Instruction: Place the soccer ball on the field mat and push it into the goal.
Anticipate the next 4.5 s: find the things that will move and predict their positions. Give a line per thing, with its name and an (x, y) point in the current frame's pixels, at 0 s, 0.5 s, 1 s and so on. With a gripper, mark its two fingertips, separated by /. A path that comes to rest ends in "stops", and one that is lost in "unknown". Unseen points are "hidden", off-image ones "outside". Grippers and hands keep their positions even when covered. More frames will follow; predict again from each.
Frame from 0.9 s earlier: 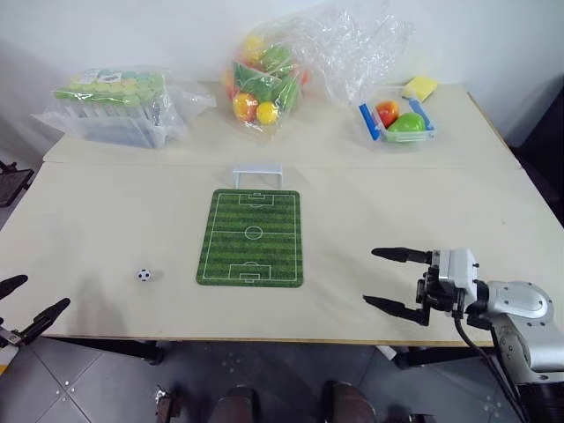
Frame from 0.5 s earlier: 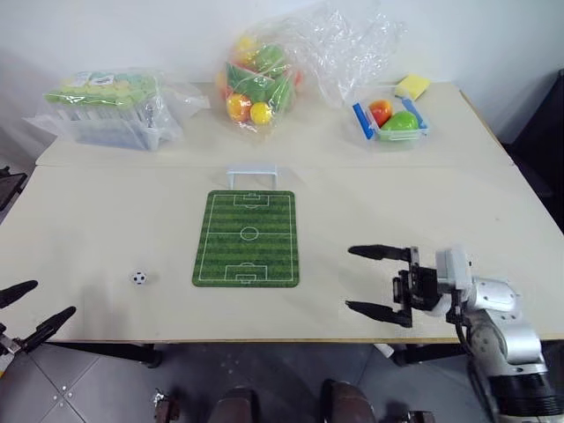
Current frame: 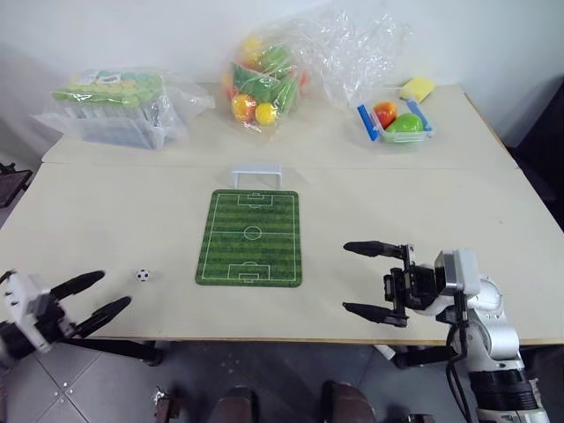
small black-and-white soccer ball: (143, 275) (141, 276) (192, 249) (248, 271) (248, 269) (249, 274) (250, 275) (251, 275) hidden hidden
left gripper: (104, 273)/(131, 299) (140, 269)/(156, 284) (192, 243)/(200, 256) (249, 263)/(254, 278) (249, 261)/(254, 283) (253, 256)/(257, 283) (230, 289)/(233, 305) (227, 321)/(229, 328) (248, 264)/(250, 269) (269, 207)/(271, 211)
right gripper: (344, 246)/(342, 304) (346, 255)/(343, 309) (367, 264)/(360, 315) (397, 274)/(388, 321) (391, 267)/(381, 315) (380, 268)/(370, 315) (375, 263)/(366, 311) (370, 260)/(362, 310) (384, 258)/(368, 304) (397, 256)/(374, 297)

